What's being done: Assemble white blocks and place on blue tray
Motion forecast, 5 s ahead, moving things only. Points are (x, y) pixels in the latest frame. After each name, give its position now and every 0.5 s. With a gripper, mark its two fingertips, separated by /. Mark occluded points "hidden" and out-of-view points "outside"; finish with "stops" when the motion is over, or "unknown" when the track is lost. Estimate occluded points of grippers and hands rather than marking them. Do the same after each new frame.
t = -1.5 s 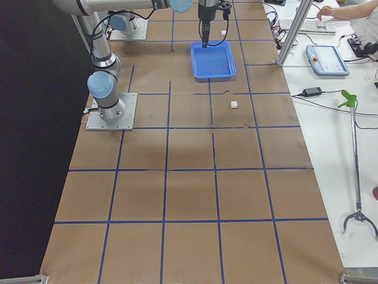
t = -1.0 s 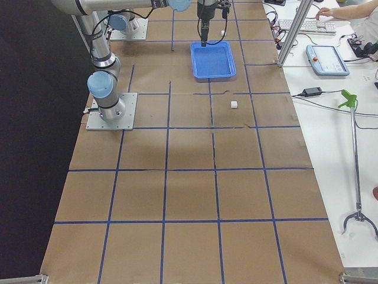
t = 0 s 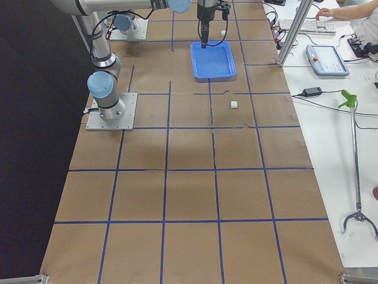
white block: (223, 33) hidden hidden hidden hidden hidden (222, 34) (220, 39) (215, 46) (210, 53) (209, 57)
robot's left gripper: outside/(210, 4) (217, 13)/(219, 20) (221, 24)/(223, 31) (222, 28)/(223, 35) (222, 30)/(223, 35) (222, 32)/(223, 35) (223, 31)/(221, 34) (221, 39)/(217, 41) (216, 49)/(211, 49) (212, 53)/(207, 53) (211, 57)/(206, 57)
robot's right gripper: (204, 37)/(205, 48) (201, 40)/(210, 51) (208, 52)/(224, 57) (225, 68)/(244, 69) (237, 85)/(254, 84) (233, 98)/(249, 97) (226, 100)/(241, 99) (225, 103)/(239, 102) (226, 106)/(239, 106) stops

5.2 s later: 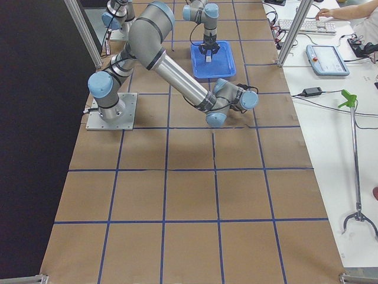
robot's left gripper: (211, 58)/(206, 58) (211, 59)/(206, 59) (215, 51)/(202, 52) (209, 27)/(195, 28) (202, 8)/(188, 9) outside/(190, 1) outside stops
robot's right gripper: (228, 106)/(237, 106) (231, 106)/(236, 106) (235, 104)/(241, 103) (233, 88)/(239, 87) (222, 69)/(228, 69) (215, 60)/(221, 60) (209, 62)/(214, 62) (208, 63)/(213, 63) stops

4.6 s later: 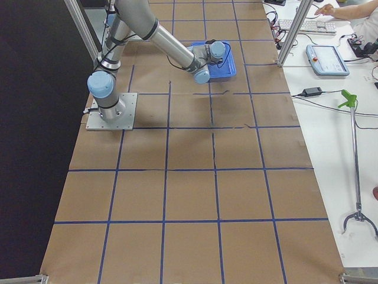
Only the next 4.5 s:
robot's right gripper: (207, 64)/(212, 64) (206, 64)/(211, 63) (206, 63)/(211, 63) (205, 63)/(211, 63) (205, 63)/(212, 63) (204, 62)/(214, 62) (206, 59)/(220, 62) (210, 58)/(223, 65) (212, 53)/(221, 63) (210, 41)/(214, 53)

